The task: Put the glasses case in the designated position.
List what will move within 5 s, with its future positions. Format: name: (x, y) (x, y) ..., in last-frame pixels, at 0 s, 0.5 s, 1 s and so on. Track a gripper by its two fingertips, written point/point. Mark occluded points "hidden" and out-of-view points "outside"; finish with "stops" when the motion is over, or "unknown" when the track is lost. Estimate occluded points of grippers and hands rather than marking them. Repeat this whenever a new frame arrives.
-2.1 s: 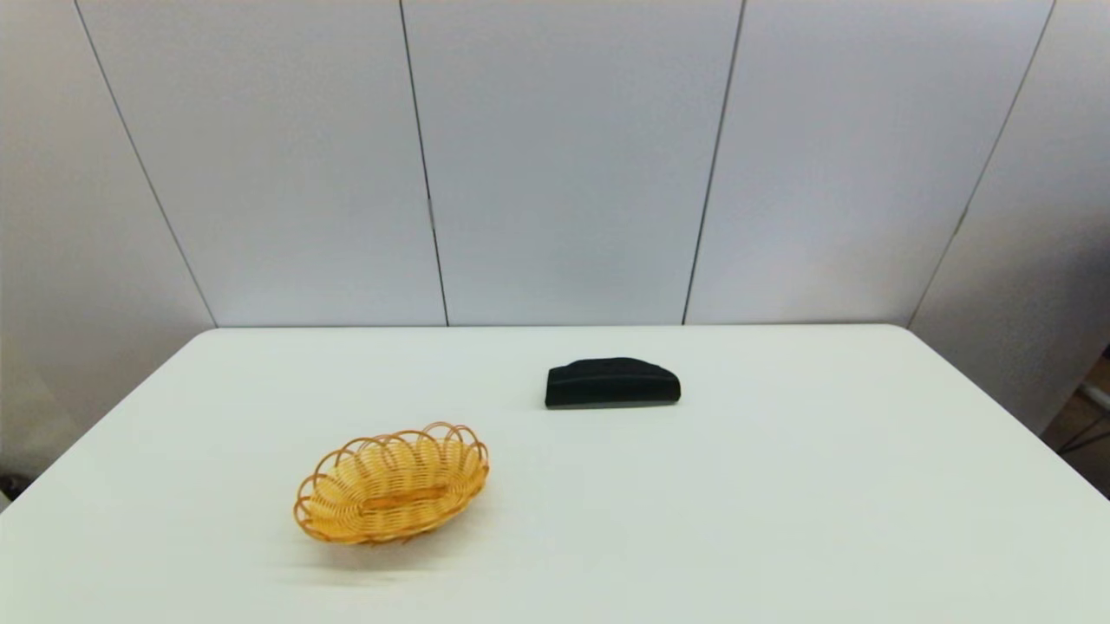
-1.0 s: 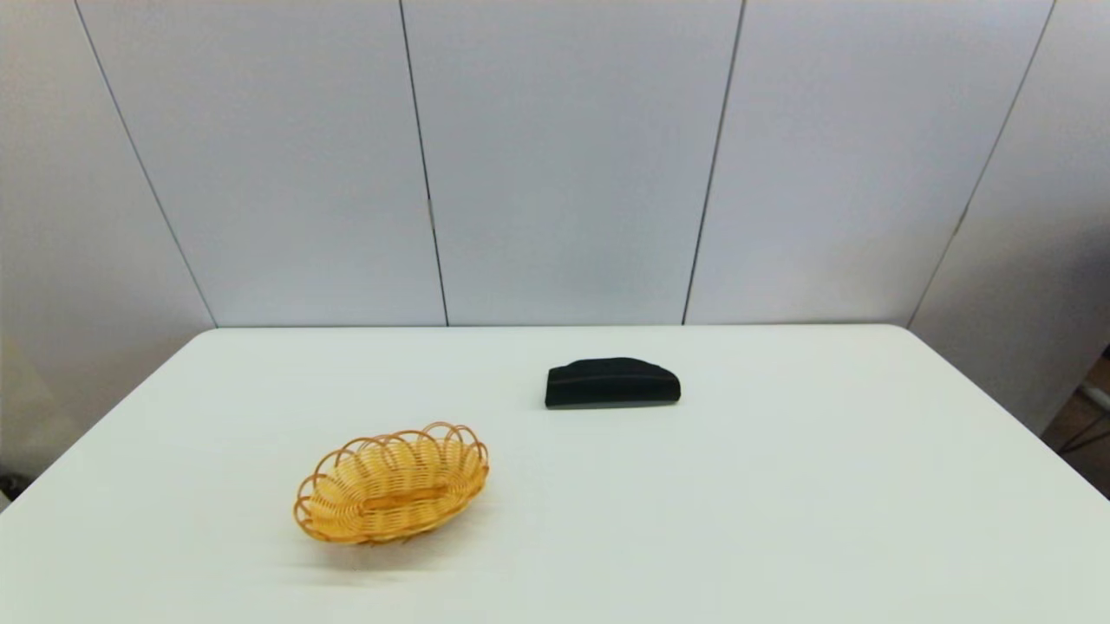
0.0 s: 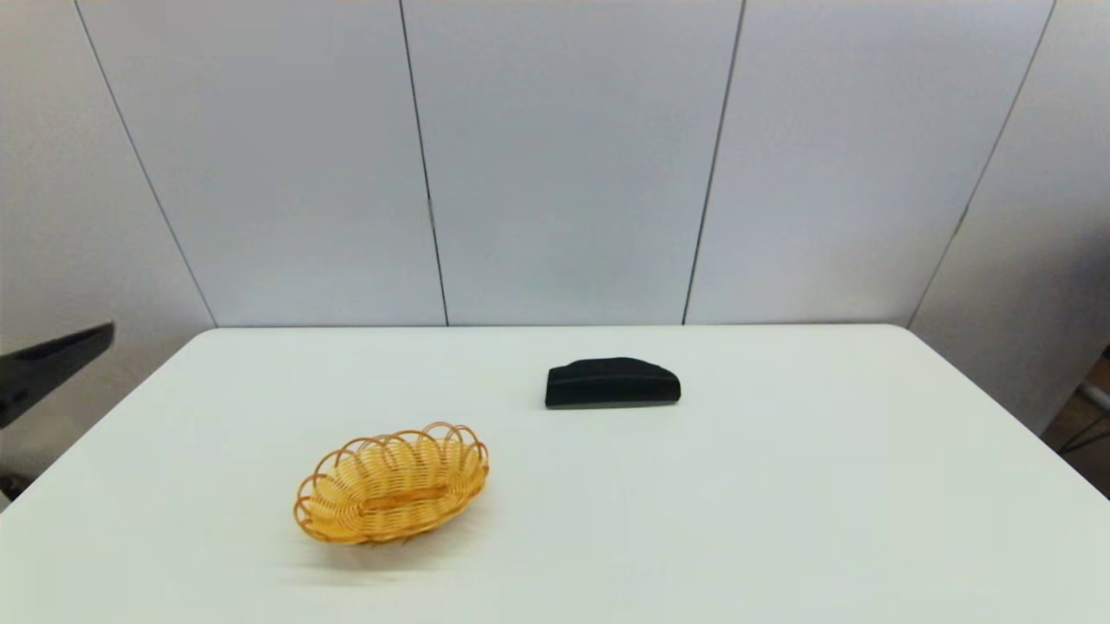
robot's left gripper: outside/(117, 326) (201, 206)/(269, 268) (338, 259)/(362, 330) (427, 263)/(443, 332) (494, 292)/(506, 364) (511, 307)/(530, 378) (542, 317)/(566, 385) (547, 335)/(572, 396) (553, 341)/(580, 398) (554, 329)/(582, 382) (555, 326)/(583, 379)

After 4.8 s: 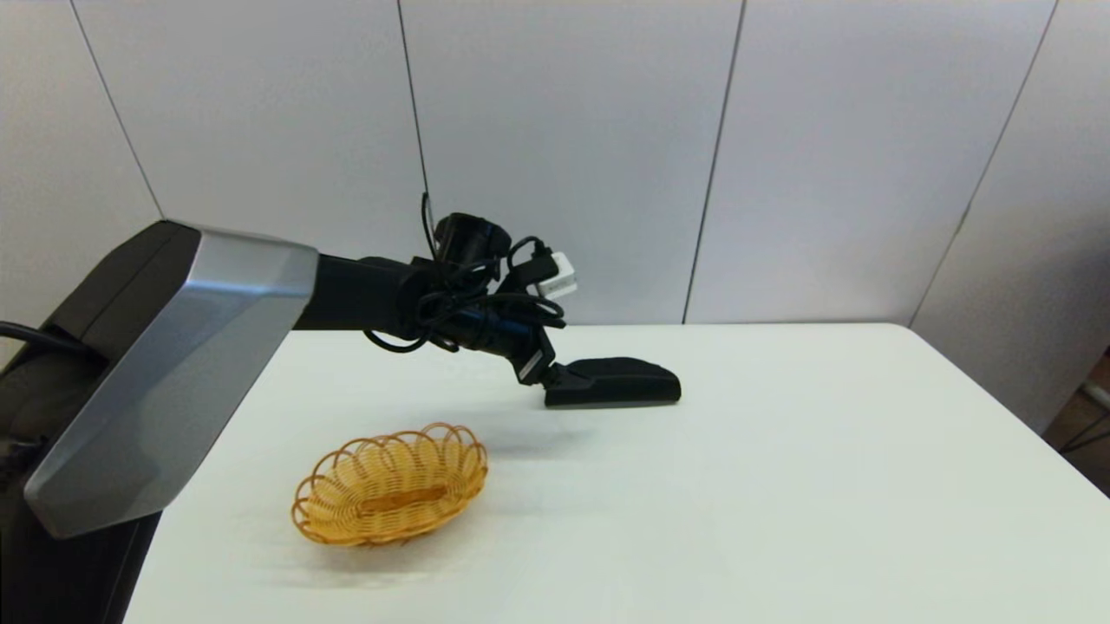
robot's left gripper: (556, 323)/(584, 376) (555, 332)/(583, 384) (554, 344)/(581, 396) (557, 354)/(583, 405) (565, 361)/(592, 412) (569, 348)/(598, 397) (569, 347)/(599, 396) (568, 353)/(599, 400) (569, 355)/(600, 403) (573, 362)/(596, 397) (579, 372)/(589, 385)

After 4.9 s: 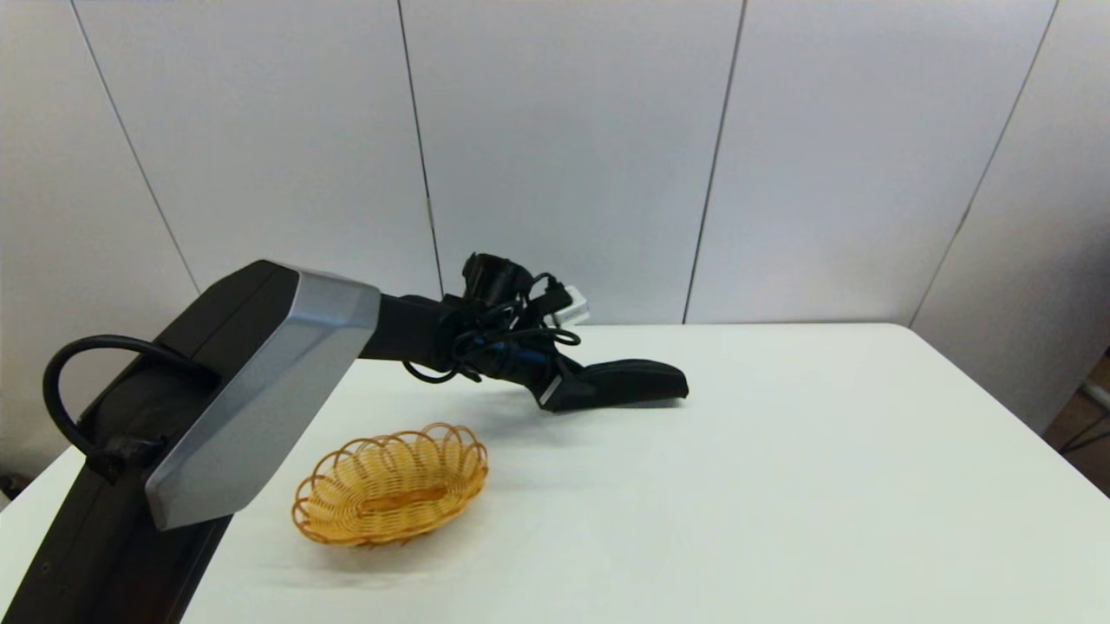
black glasses case: (621, 383) (619, 383) (604, 371) (588, 357) (571, 336) (534, 302) (453, 278) (370, 287) (287, 329) (229, 388) (215, 409)
robot's left gripper: (578, 371)/(590, 387) (575, 371)/(584, 384) (566, 362)/(573, 372) (553, 343)/(556, 347) (536, 322)/(539, 326) (505, 289)/(508, 293) (425, 263)/(428, 267) (340, 274)/(344, 279) (255, 311)/(259, 316) (181, 382)/(187, 388) (186, 391)/(191, 396)

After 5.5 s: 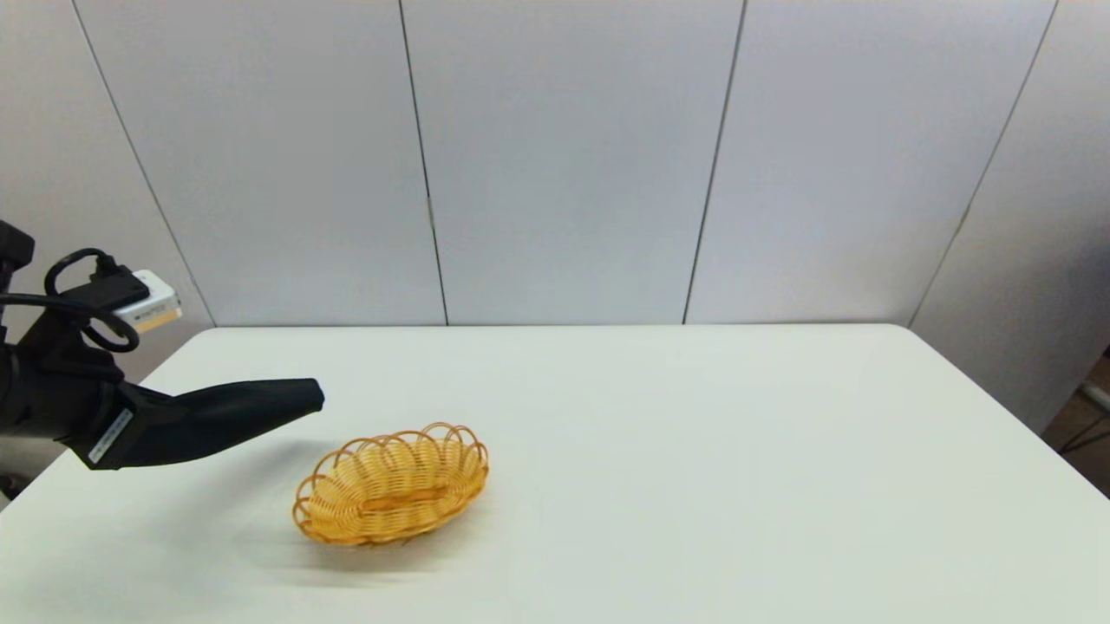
black glasses case: (210, 421) (206, 443) (199, 451) (205, 483) (204, 503) (194, 504) stops
robot's left gripper: (174, 408)/(179, 413) (167, 430)/(173, 435) (162, 436)/(167, 441) (160, 438)/(166, 443) (145, 430)/(180, 461) (127, 381)/(188, 426) (49, 282)/(154, 331) outside/(72, 265) outside outside outside

